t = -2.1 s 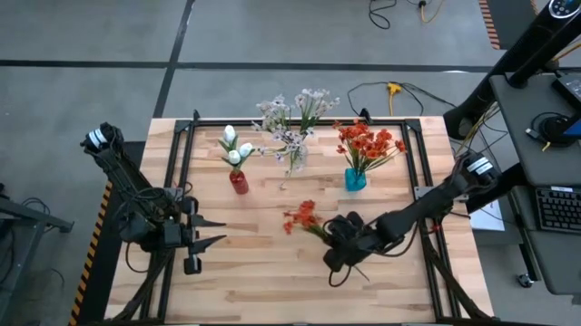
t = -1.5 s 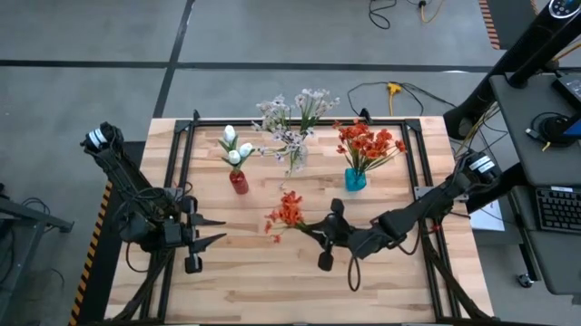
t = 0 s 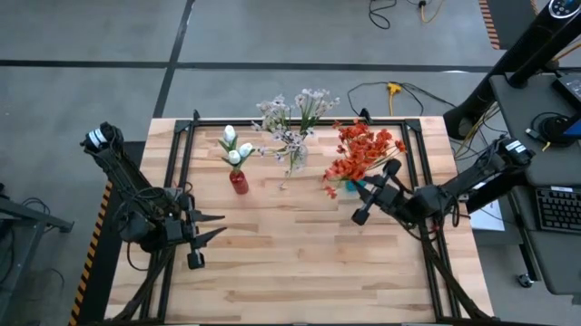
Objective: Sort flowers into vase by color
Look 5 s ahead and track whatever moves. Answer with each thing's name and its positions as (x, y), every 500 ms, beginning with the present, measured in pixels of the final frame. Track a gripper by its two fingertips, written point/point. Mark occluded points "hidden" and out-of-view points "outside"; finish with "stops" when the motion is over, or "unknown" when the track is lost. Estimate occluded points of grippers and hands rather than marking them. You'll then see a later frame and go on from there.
orange flower stem: (350, 171) (355, 164) (352, 164) (353, 162) (354, 159) (340, 151) (317, 146) stops
robot's right gripper: (346, 173)/(346, 172) (350, 164)/(351, 163) (350, 163)/(350, 162) (349, 164)/(350, 163) (351, 162)/(353, 159) (349, 164)/(356, 156) (349, 170)/(358, 160) (344, 178)/(352, 167) (325, 175)/(335, 160) (314, 161)/(324, 142) (311, 156)/(319, 139)

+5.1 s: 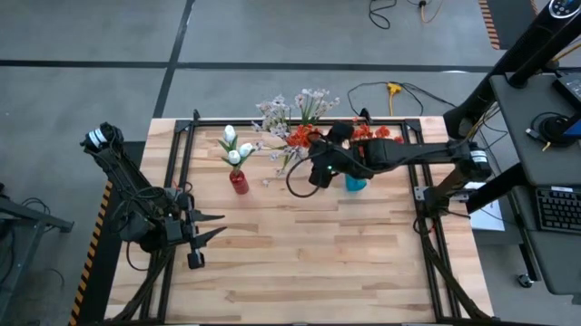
orange flower stem: (317, 146) (316, 146) (316, 146) (320, 147) (326, 148) (333, 149) (339, 151) (342, 153) (345, 157) stops
robot's right gripper: (311, 155)/(319, 138) (315, 146)/(318, 140) (317, 144)/(318, 143) (322, 144)/(323, 143) (330, 145)/(331, 144) (342, 147)/(343, 146) (349, 151)/(350, 150) (352, 153)/(353, 152) (355, 160)/(356, 159) stops

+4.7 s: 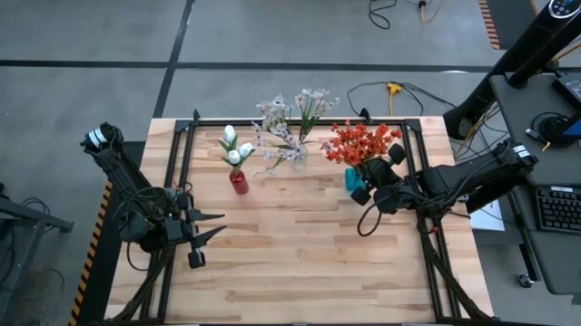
robot's left gripper: (224, 217)/(226, 226) (224, 217)/(226, 226) (227, 221)/(229, 229) (253, 225)/(255, 234) (278, 193)/(282, 206) (302, 161)/(307, 174) (310, 143)/(314, 155) (311, 138)/(315, 150) (313, 140)/(317, 152) (316, 134)/(320, 146) (318, 132)/(320, 137)
robot's right gripper: (355, 160)/(357, 158) (353, 162)/(360, 154) (357, 165)/(365, 154) (363, 168)/(371, 156) (367, 166)/(376, 151) (366, 169)/(374, 154) (368, 167)/(376, 152) (368, 167)/(376, 152) (368, 167)/(376, 152) (368, 167)/(376, 152) (362, 172)/(369, 157)

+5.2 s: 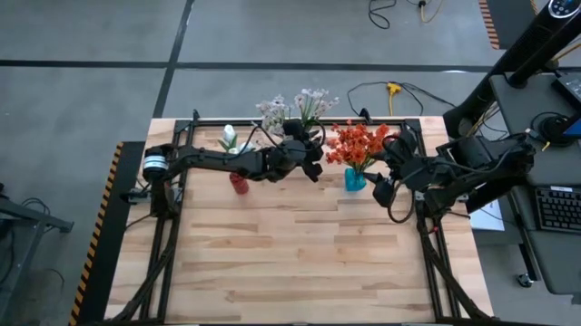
robot's left gripper: (318, 130)/(320, 134) (311, 123)/(314, 127) (302, 119)/(307, 127) (290, 134)/(295, 145) (261, 173)/(265, 186) (264, 231)/(266, 244) (240, 263)/(243, 277) (232, 272)/(233, 285) (263, 254)/(260, 262) (220, 222)/(218, 228) (229, 213)/(228, 218)
robot's right gripper: (361, 173)/(368, 158) (362, 172)/(369, 157) (362, 172)/(370, 157) (363, 175)/(371, 160) (359, 192)/(366, 178) (368, 213)/(375, 198) (370, 230)/(377, 215) (348, 255)/(349, 238) (332, 242)/(329, 223) (361, 225)/(356, 206) (377, 212)/(374, 194)

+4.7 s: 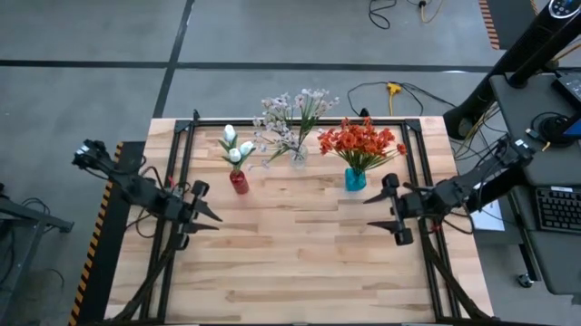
robot's left gripper: (221, 223)/(219, 229) (230, 209)/(229, 215) (233, 218)/(233, 218) (236, 213)/(236, 213) stops
robot's right gripper: (367, 221)/(363, 203) (384, 202)/(382, 185) (372, 209)/(371, 197) (369, 205)/(369, 195) stops

